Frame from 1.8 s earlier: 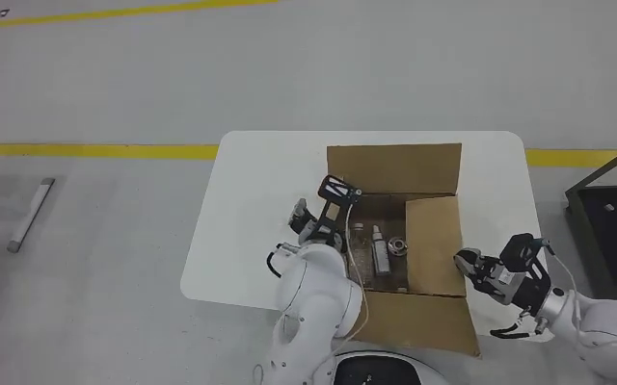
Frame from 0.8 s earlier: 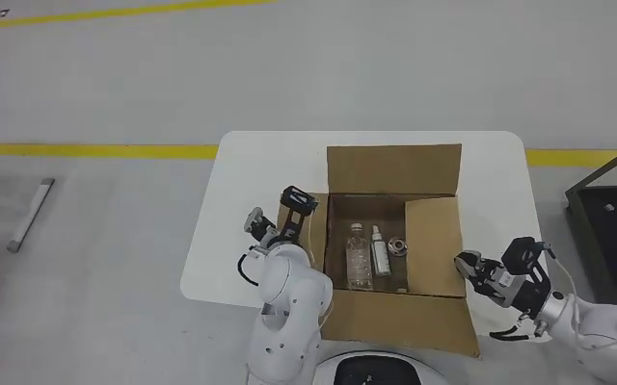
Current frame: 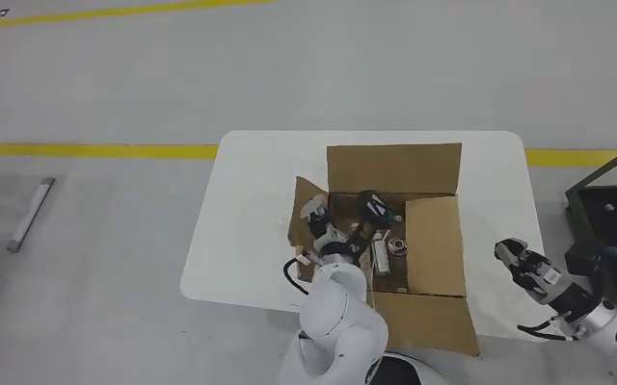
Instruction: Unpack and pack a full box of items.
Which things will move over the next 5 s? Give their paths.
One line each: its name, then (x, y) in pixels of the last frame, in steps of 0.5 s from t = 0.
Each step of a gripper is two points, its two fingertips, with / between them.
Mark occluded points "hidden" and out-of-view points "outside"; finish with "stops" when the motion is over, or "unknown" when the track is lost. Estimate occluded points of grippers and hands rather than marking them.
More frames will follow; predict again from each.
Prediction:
robot's left gripper: (308, 197)/(353, 238) (391, 236)/(436, 290) (397, 239)/(445, 290) (413, 243)/(464, 284) (404, 247)/(445, 261) (401, 248)/(442, 261) (414, 250)/(454, 265) (432, 244)/(476, 272) (469, 252)/(522, 300) (479, 260)/(533, 310) (482, 266)/(535, 317)
robot's right gripper: (494, 244)/(495, 244) (505, 255)/(505, 254) (494, 261)/(494, 261) (468, 267)/(469, 267) (455, 273)/(456, 273) (453, 273)/(453, 273) (450, 273)/(450, 272) (462, 268)/(462, 267) (525, 250)/(531, 249) (539, 243)/(529, 243) (518, 245)/(516, 245)

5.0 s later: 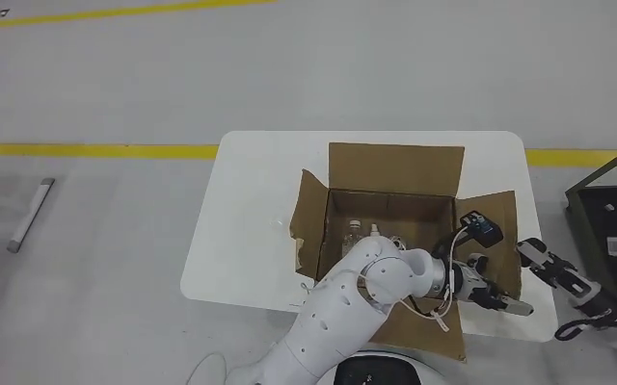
robot's left gripper: (482, 266)/(535, 317) (466, 252)/(518, 298) (433, 241)/(486, 282) (432, 242)/(484, 282) (426, 239)/(479, 279) (371, 238)/(426, 269) (370, 239)/(425, 269) (342, 241)/(397, 259) (336, 238)/(387, 253) (341, 244)/(372, 253) (335, 247)/(369, 256)
robot's right gripper: (518, 245)/(516, 245) (513, 249)/(513, 249) (508, 251)/(508, 251) (523, 244)/(523, 244) (538, 247)/(538, 247) (525, 246)/(525, 246) stops

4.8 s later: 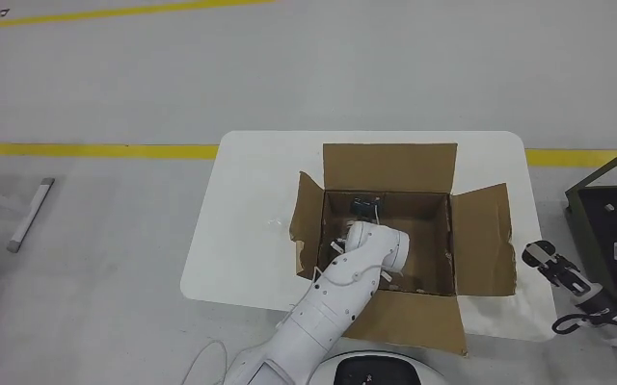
cardboard box: (387, 243) (387, 243) (387, 243) (387, 243) (386, 244) (384, 245) (397, 236) (411, 230) (420, 228) stops
robot's left gripper: (337, 246)/(371, 255) (335, 249)/(368, 258) (337, 251)/(363, 258) (347, 246)/(373, 254) (352, 243)/(381, 253) (353, 244)/(383, 253) (365, 227)/(397, 238) (353, 210)/(388, 220) (295, 208)/(333, 213) (246, 244)/(280, 247) (254, 257)/(285, 262)
robot's right gripper: (526, 245)/(526, 245) (527, 245)/(527, 245) (526, 244)/(526, 244) (546, 238)/(537, 235) (529, 249)/(517, 245) (488, 243)/(488, 243) (505, 234)/(505, 234) (530, 233)/(530, 233) (581, 236)/(571, 226) (579, 236)/(590, 222) (583, 225)/(584, 225)

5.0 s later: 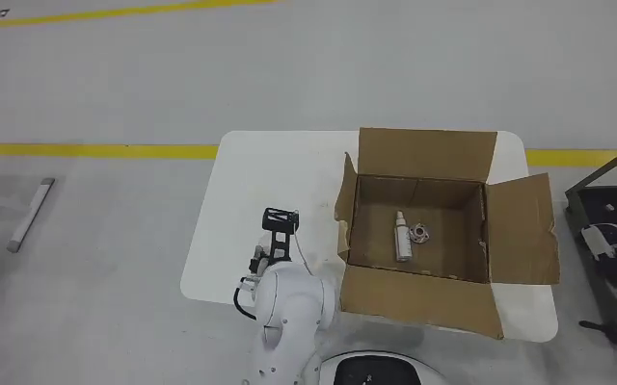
robot's left gripper: (254, 257)/(285, 262) (259, 260)/(287, 269) (261, 264)/(285, 273) (265, 265)/(290, 273) (262, 264)/(295, 275) (250, 255)/(300, 268) stops
robot's right gripper: (583, 225)/(584, 225) (583, 225)/(584, 225) (583, 225)/(584, 225) (583, 225)/(584, 225) (583, 225)/(584, 225) (576, 220)/(576, 219) (492, 214)/(492, 214) (457, 216)/(457, 216) (440, 206)/(440, 206) (415, 216)/(415, 216) (416, 219)/(416, 219)

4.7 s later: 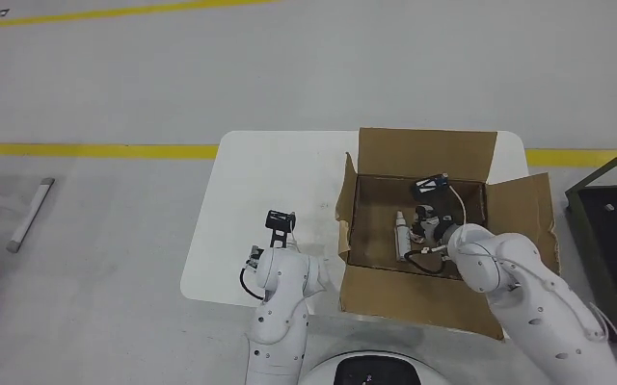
white spray bottle: (403, 237) (403, 237) (403, 237) (401, 237) (398, 237) (396, 236) (413, 208) (425, 192) (510, 177) (566, 179) (597, 213)
robot's right gripper: (415, 216)/(415, 216) (411, 228)/(411, 228) (392, 230)/(411, 227) (391, 235)/(412, 232) (387, 237)/(409, 234) (391, 237)/(405, 235) (391, 205)/(406, 203) (410, 192)/(427, 189) (498, 149)/(518, 149) (550, 178)/(571, 177) (576, 196)/(598, 195)

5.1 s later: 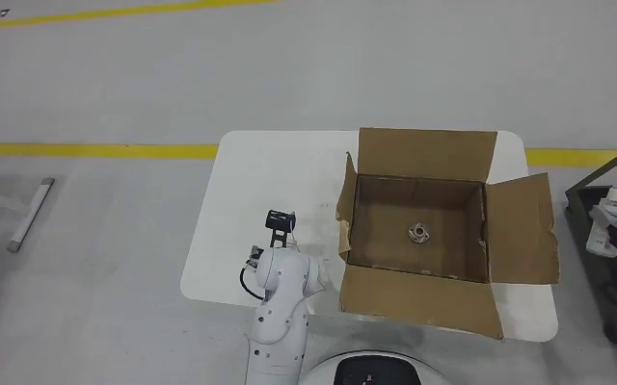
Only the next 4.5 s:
white spray bottle: (606, 222) (575, 285) (539, 300) (526, 300) (519, 299) (519, 300) (518, 300) stops
robot's right gripper: (593, 209)/(615, 208) (559, 280)/(580, 281) (528, 294)/(547, 293) (513, 294)/(532, 293) (511, 296)/(531, 294) (506, 296)/(537, 292) (549, 264)/(593, 267) outside (481, 220)/(481, 219) (477, 219)/(478, 219)

